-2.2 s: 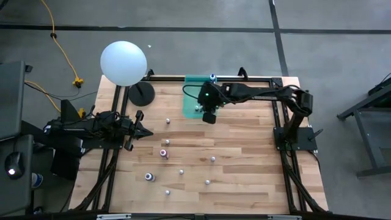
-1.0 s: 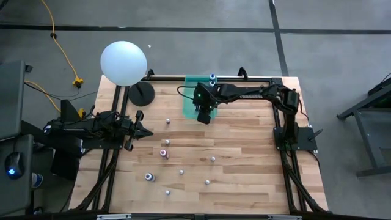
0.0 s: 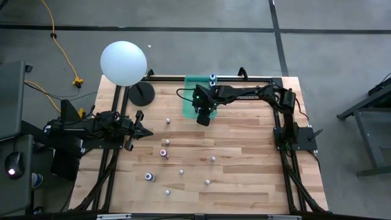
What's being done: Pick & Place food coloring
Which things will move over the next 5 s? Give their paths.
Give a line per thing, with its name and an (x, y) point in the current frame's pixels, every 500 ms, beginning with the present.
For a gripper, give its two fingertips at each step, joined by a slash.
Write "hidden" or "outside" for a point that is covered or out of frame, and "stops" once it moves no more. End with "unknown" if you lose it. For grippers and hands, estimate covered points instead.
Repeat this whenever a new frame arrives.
robot's right gripper: (200, 114)/(200, 112) (201, 112)/(201, 110) (201, 113)/(201, 110) (200, 111)/(201, 108) (202, 114)/(202, 111) (214, 134)/(211, 127) (220, 156)/(217, 148) (217, 163)/(215, 155) (215, 162)/(214, 154) stops

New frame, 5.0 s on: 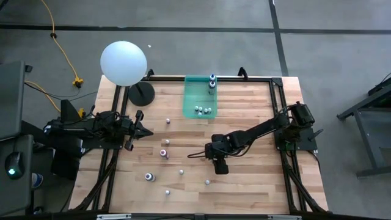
robot's right gripper: (213, 163)/(212, 155) (214, 162)/(213, 155) (214, 161)/(213, 157) (213, 160)/(213, 159) (209, 158)/(208, 156) (204, 149)/(203, 148) (198, 126)/(197, 124) (192, 105)/(192, 103) (192, 106)/(193, 104) (193, 111)/(193, 109) (194, 112)/(195, 110)

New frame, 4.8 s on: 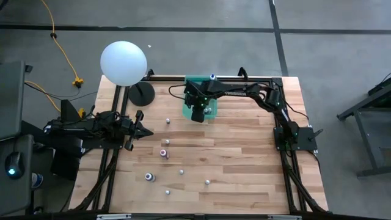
robot's right gripper: (195, 112)/(195, 110) (194, 112)/(195, 110) (194, 113)/(195, 109) (192, 110)/(193, 105) (192, 116)/(191, 111) (206, 139)/(204, 133) (226, 154)/(225, 148) (223, 170)/(223, 165) (218, 183)/(215, 178) (210, 185)/(207, 179) (209, 185)/(206, 180)

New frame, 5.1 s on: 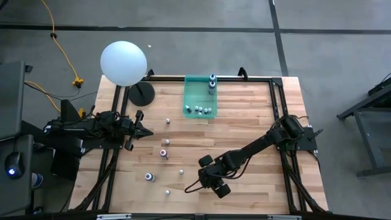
robot's right gripper: (209, 185)/(206, 180) (208, 184)/(207, 181) (207, 182)/(206, 180) (203, 181)/(202, 179) (194, 174)/(193, 172) (183, 134)/(183, 131) (187, 99)/(188, 97) (202, 90)/(203, 88) (207, 98)/(207, 96) (212, 103)/(213, 101) (212, 105)/(212, 103)

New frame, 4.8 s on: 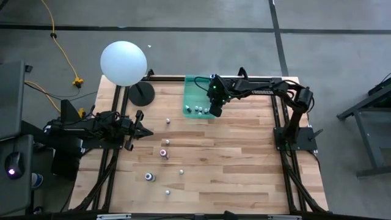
robot's right gripper: (212, 104)/(213, 102) (212, 105)/(212, 103) (211, 105)/(212, 103) (210, 102)/(211, 98) (203, 101)/(204, 96) (208, 120)/(208, 120) (212, 135)/(212, 135) (235, 131)/(235, 131) (250, 131)/(250, 131) (252, 127)/(252, 127) (249, 128)/(249, 128)

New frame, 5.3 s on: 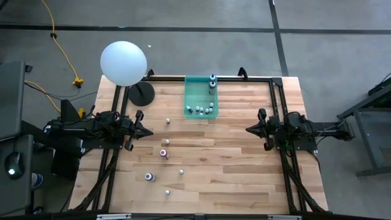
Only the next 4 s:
robot's left gripper: (153, 134)/(153, 134) (153, 134)/(153, 134) (153, 134)/(153, 134) (153, 134)/(153, 134) (153, 134)/(153, 134) (153, 134)/(153, 134) (152, 134)/(152, 134) (149, 127)/(149, 127) (144, 122)/(142, 129)

